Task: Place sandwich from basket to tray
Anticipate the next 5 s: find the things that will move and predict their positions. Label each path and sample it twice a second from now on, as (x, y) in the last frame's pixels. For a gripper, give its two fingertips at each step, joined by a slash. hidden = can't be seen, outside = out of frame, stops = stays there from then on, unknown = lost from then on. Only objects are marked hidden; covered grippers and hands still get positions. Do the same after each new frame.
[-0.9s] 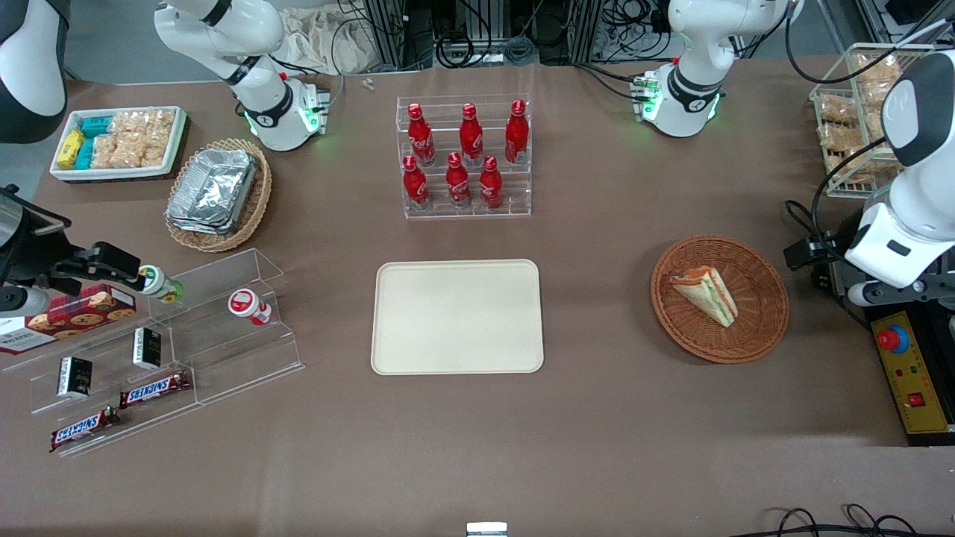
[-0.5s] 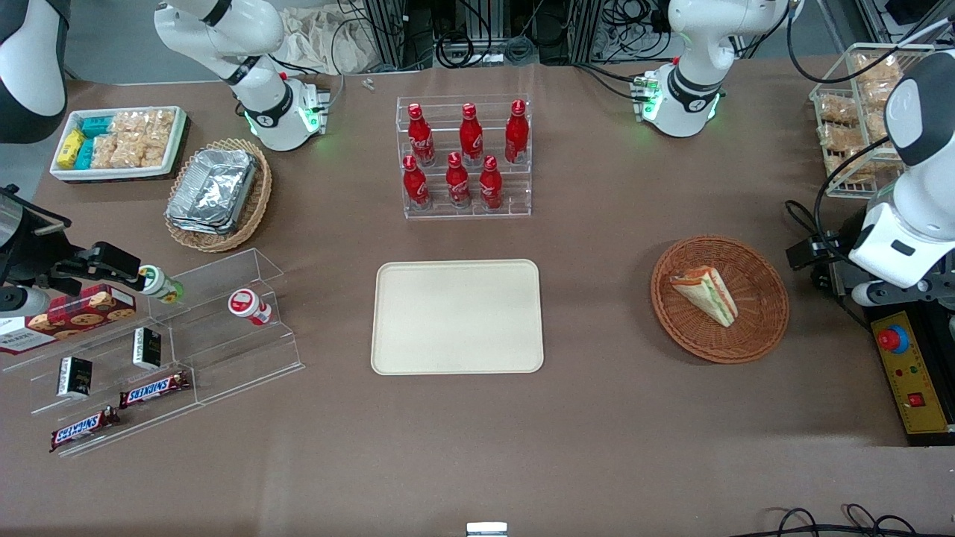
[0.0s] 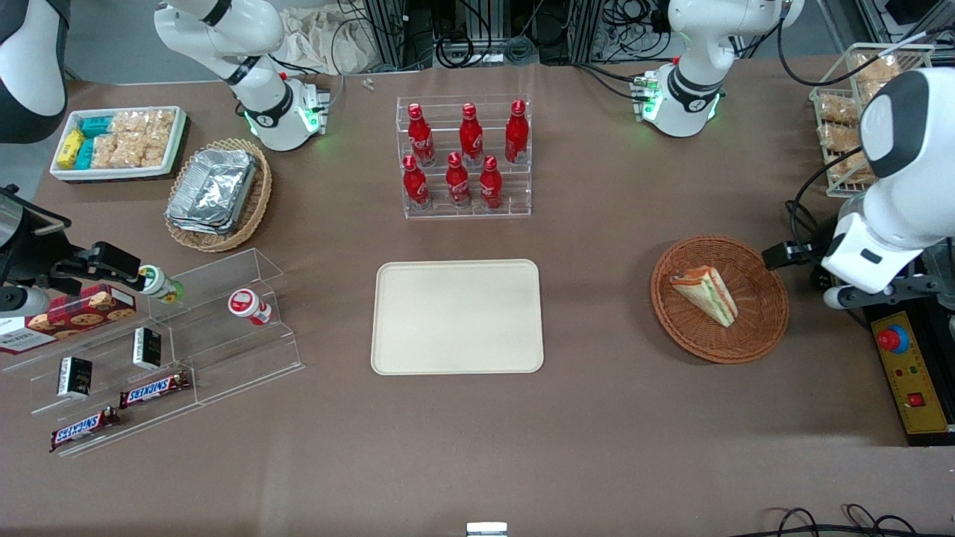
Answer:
triangular sandwich: (707, 294) (707, 294) (707, 294) (707, 294) (708, 293) (723, 288) (739, 282) (714, 277) (635, 284) (561, 300) (521, 314)
gripper: (770, 267)/(824, 257) (733, 276)/(778, 262) (700, 277)/(739, 260) (695, 289)/(729, 269) (692, 293)/(720, 274) (707, 285)/(718, 278) (746, 273)/(753, 269) (717, 264)/(725, 262) (613, 255)/(621, 255) (536, 276)/(544, 277) (516, 298)/(522, 298)

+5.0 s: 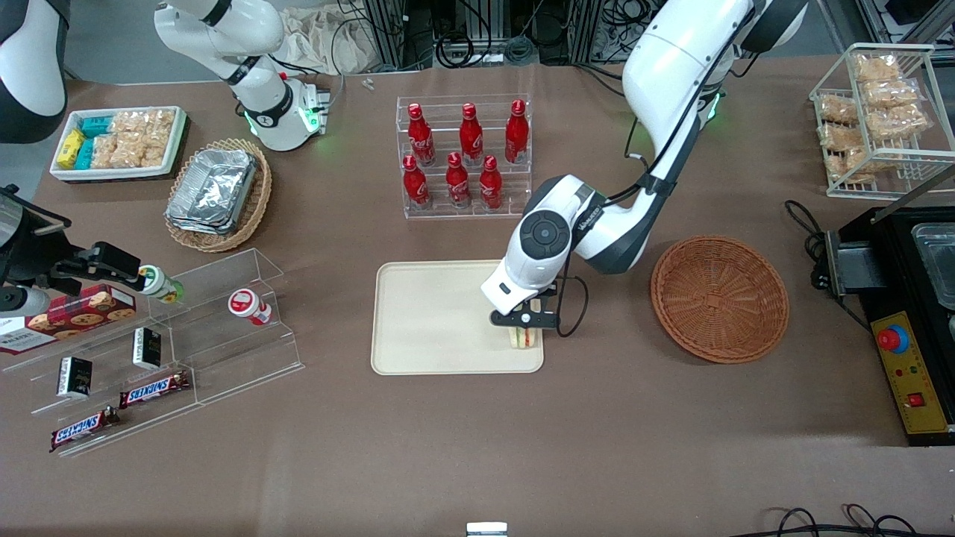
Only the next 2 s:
gripper: (516, 299)/(522, 299) (513, 303)/(523, 303) (502, 293)/(541, 293) (573, 271)/(622, 266) (699, 249)/(753, 249)

